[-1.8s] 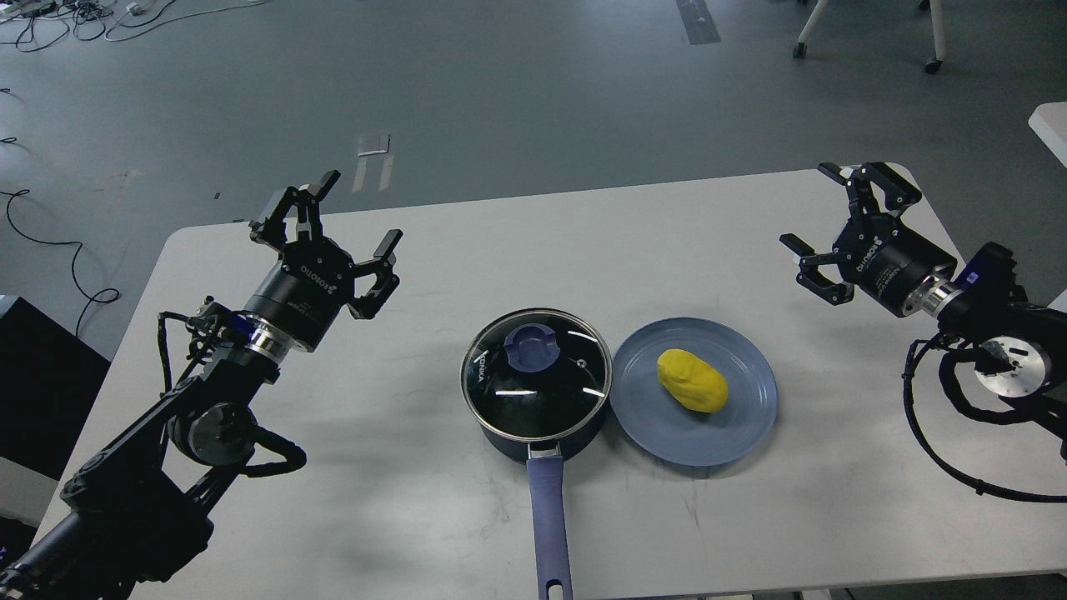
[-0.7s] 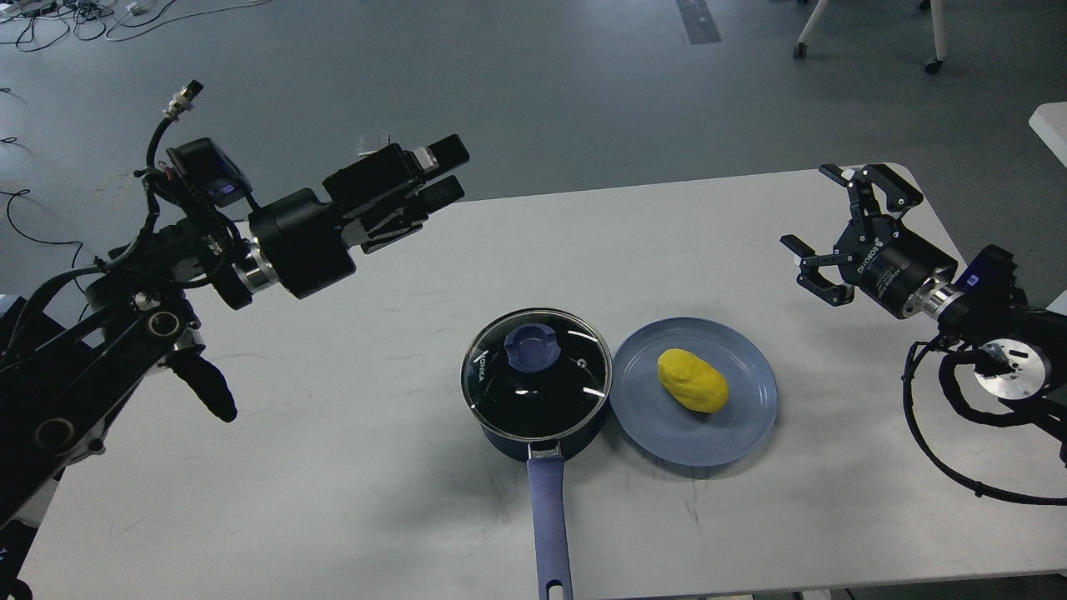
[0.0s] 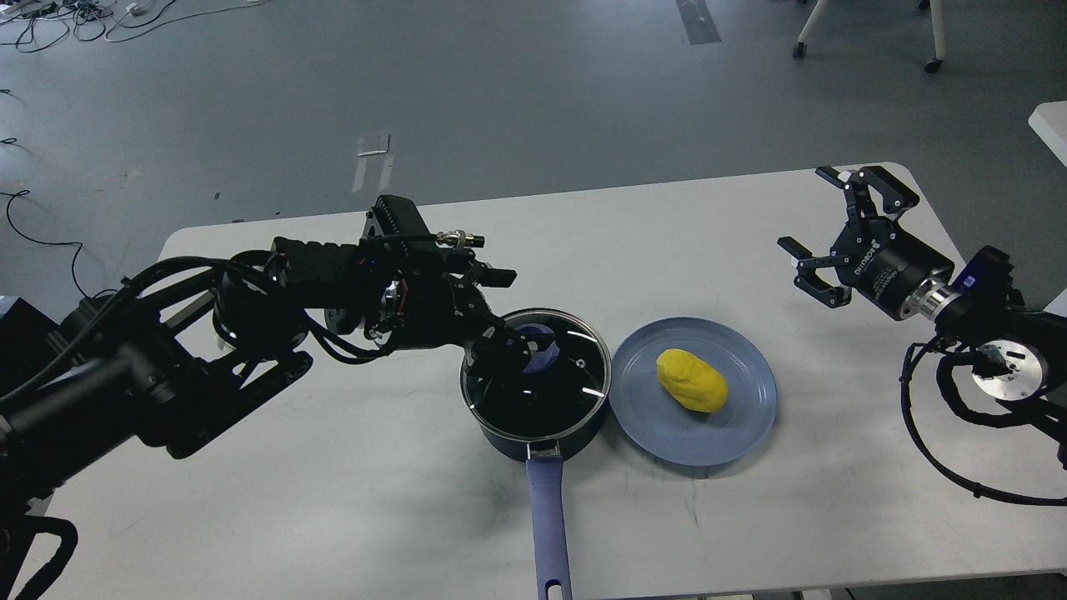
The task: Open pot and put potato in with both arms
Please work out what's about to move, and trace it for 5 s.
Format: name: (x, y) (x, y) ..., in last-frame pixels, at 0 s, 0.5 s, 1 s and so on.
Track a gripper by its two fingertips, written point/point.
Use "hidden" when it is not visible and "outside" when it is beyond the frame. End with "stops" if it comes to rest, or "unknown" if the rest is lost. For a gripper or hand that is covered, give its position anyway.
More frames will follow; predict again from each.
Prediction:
glass lid with blue knob: (535, 373) (535, 373) (535, 373) (535, 370) (515, 341) (396, 353) (315, 386) (308, 411) (311, 418) stops
robot's left gripper: (555, 346)/(521, 288) (563, 357)/(531, 298) (565, 380)/(535, 321) (561, 369)/(546, 341) (549, 331)/(537, 311) (379, 320)/(365, 302) (341, 380)/(324, 362) (326, 404)/(301, 379) (337, 419)/(296, 380) (346, 244)/(312, 261) (292, 63)/(337, 131)

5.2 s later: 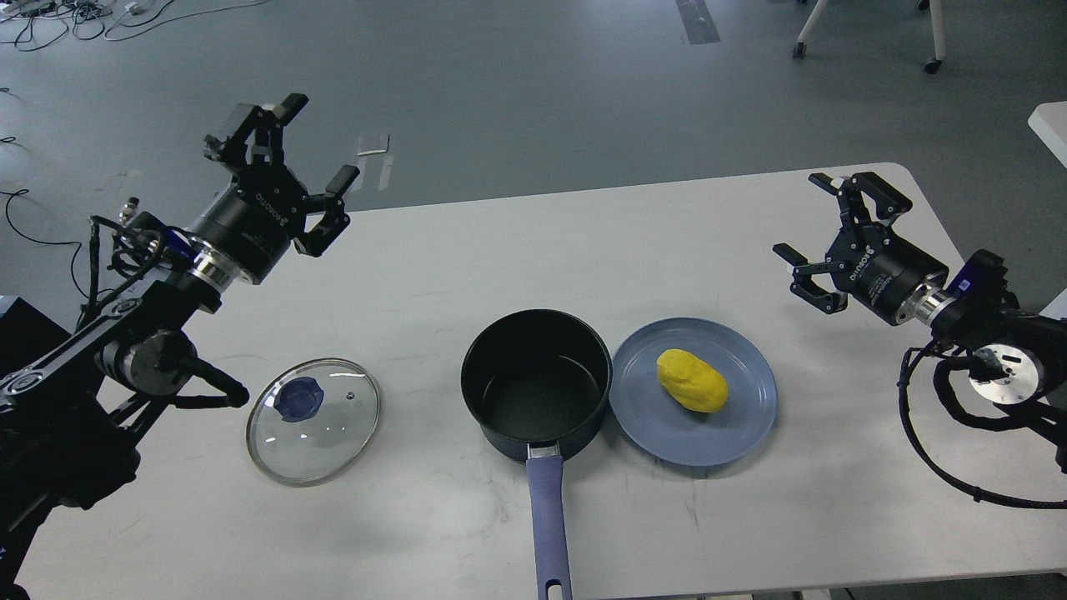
yellow potato: (692, 380) (692, 380) (692, 380) (692, 380) (692, 380) (691, 375) (673, 342) (578, 345) (551, 360) (568, 362) (562, 362)
robot's left gripper: (300, 95)/(351, 159) (320, 129)/(371, 192) (322, 128)/(374, 190) (319, 122)/(372, 184) (311, 115)/(366, 178) (309, 115)/(364, 178) (306, 112)/(362, 175) stops
robot's right gripper: (810, 178)/(775, 243) (768, 98)/(765, 165) (690, 266)/(735, 249) (667, 387)/(704, 347) (672, 405)/(704, 365) (686, 400)/(697, 386) (670, 343)/(677, 334) (566, 354)/(574, 344) (545, 393)/(554, 380) (567, 384)/(577, 371) (556, 387)/(572, 369)

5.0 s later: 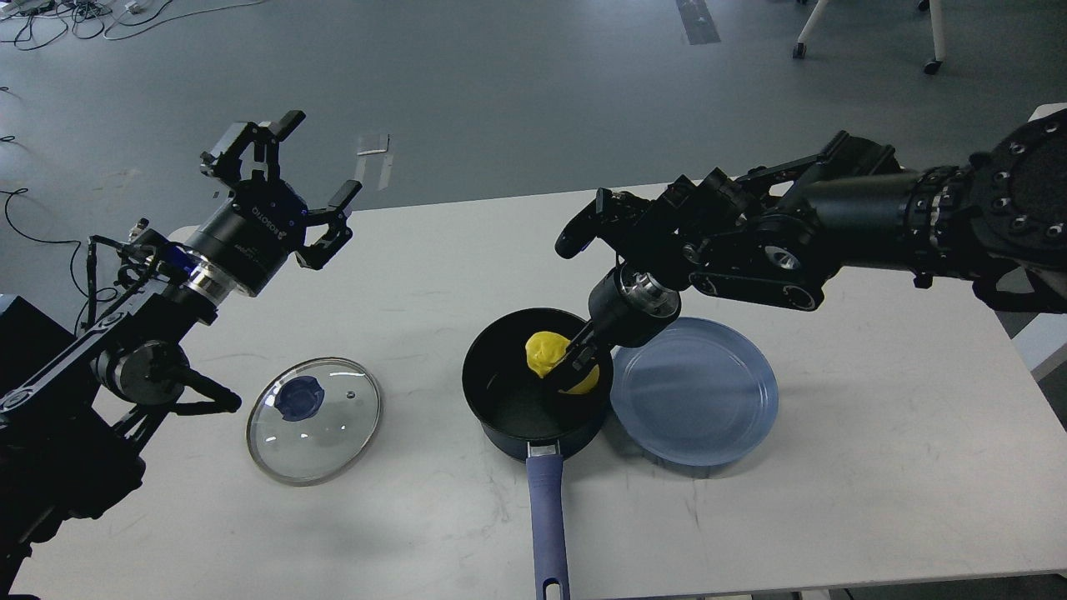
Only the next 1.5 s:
yellow potato: (562, 362) (547, 395) (546, 409) (545, 417)
robot's right gripper: (556, 387)/(572, 369) (544, 393)/(579, 355) (511, 297)/(558, 268) (637, 130)/(661, 179)

